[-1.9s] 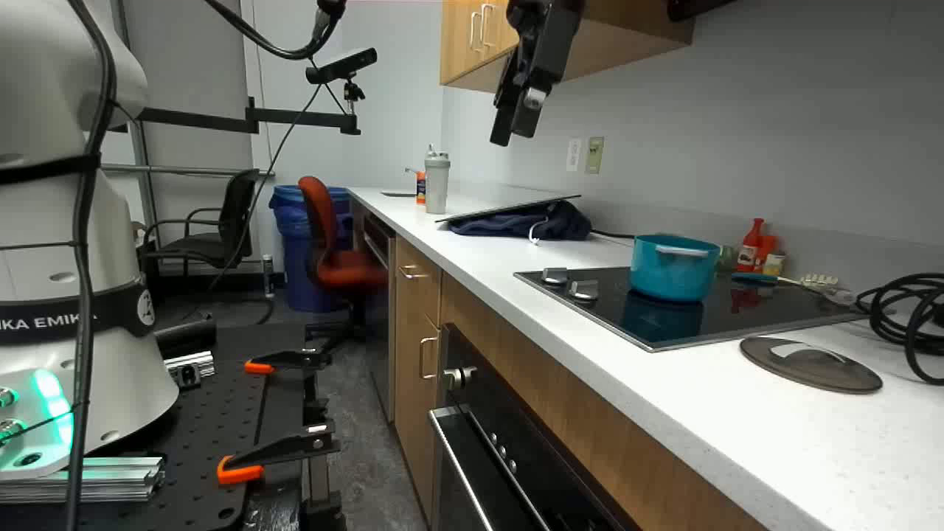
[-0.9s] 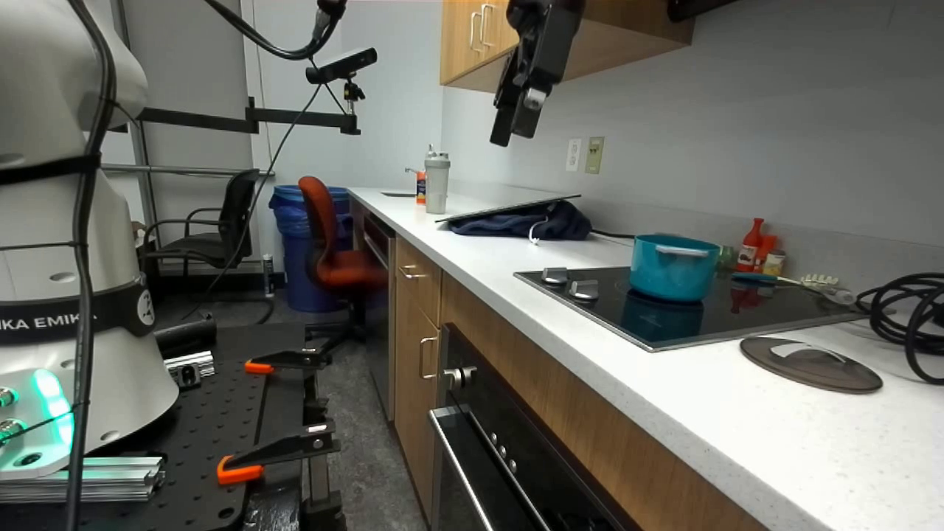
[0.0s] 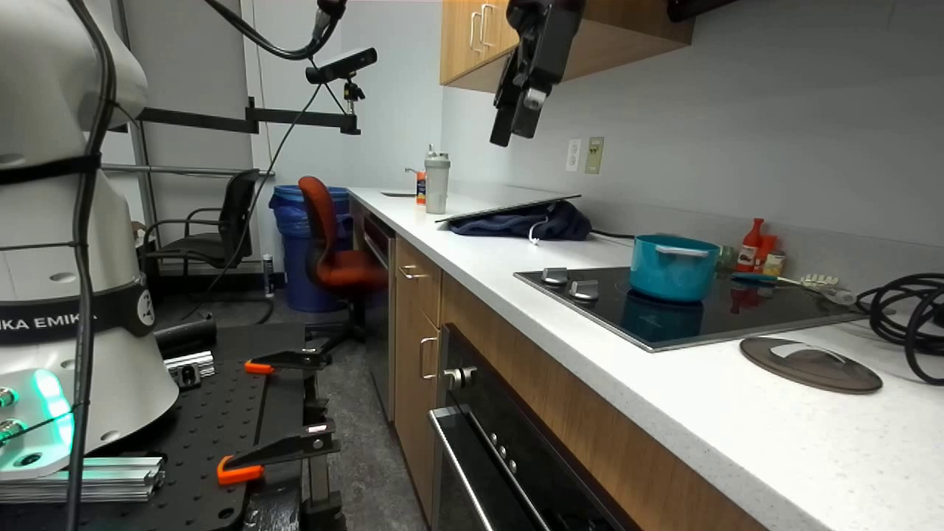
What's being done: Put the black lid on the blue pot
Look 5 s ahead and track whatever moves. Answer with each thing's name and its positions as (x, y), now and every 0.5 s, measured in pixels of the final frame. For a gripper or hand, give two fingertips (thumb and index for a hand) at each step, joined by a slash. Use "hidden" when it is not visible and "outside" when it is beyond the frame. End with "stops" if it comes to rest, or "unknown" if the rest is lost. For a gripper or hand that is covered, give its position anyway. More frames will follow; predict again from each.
gripper: (521, 135)/(500, 145) (521, 135)/(500, 145) (521, 136)/(500, 145) (530, 139)/(508, 148) (558, 176)/(533, 177) (607, 218)/(580, 209) (660, 246)/(629, 231) (722, 268)/(684, 249) (778, 287)/(731, 265) (819, 305)/(764, 281) (837, 331)/(778, 305)

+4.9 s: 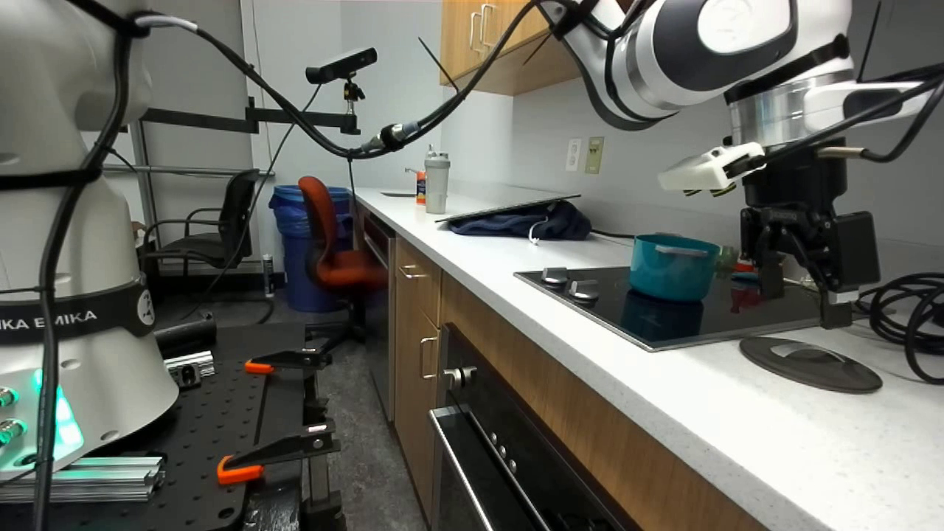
black pot lid: (811, 363) (811, 363) (817, 366) (824, 369) (828, 353) (820, 311) (790, 271) (761, 250) (743, 237) (720, 230) (692, 228)
human hand: outside outside outside outside outside outside outside (111, 154)/(128, 162) (114, 147)/(131, 156) (120, 145)/(142, 156) (126, 146)/(157, 157)
gripper: (832, 324)/(775, 299) (849, 348)/(788, 319) (846, 365)/(805, 344) (838, 358)/(828, 353) (843, 351)/(833, 346) (835, 300)/(825, 296) (802, 253)/(792, 251) (766, 243)/(756, 243) (751, 227)/(742, 227) (733, 222)/(724, 223) (701, 220)/(693, 220)

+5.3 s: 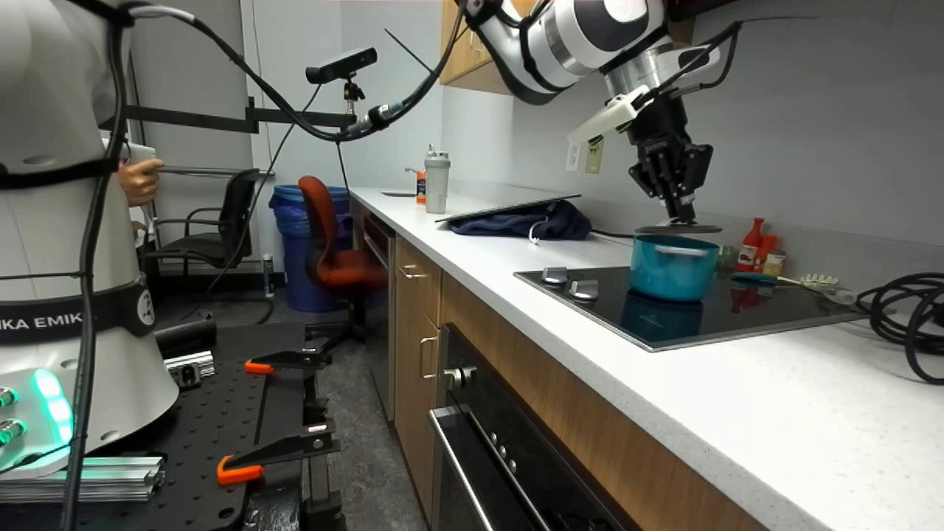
gripper: (687, 219)/(680, 220) (681, 224)/(674, 224) (680, 226)/(673, 226) (695, 224)/(680, 225) (710, 218)/(669, 221) (713, 213)/(666, 217) (703, 223)/(656, 225) (685, 237)/(640, 236) (656, 234)/(615, 232) (627, 217)/(590, 216) (603, 195)/(569, 197)

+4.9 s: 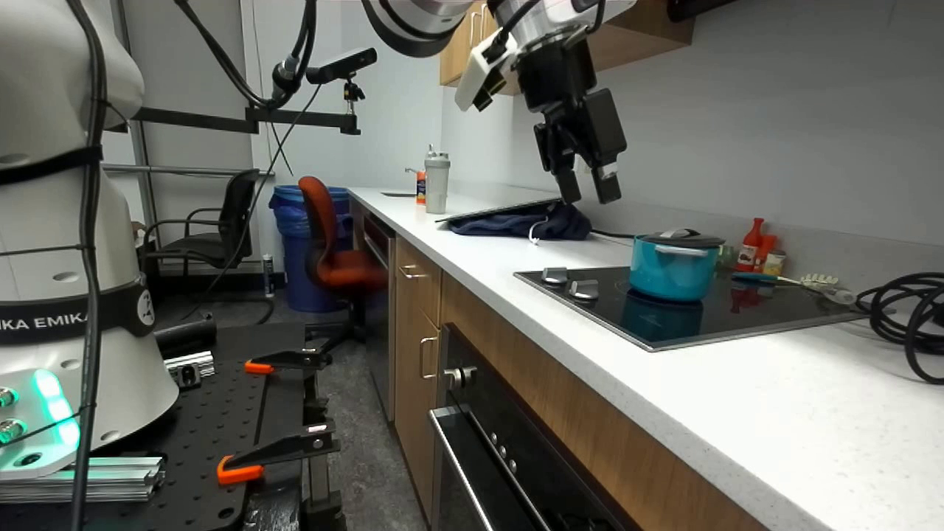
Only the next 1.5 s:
gripper: (610, 201)/(575, 202) (591, 175)/(559, 180) (586, 151)/(555, 160) (589, 141)/(555, 153)

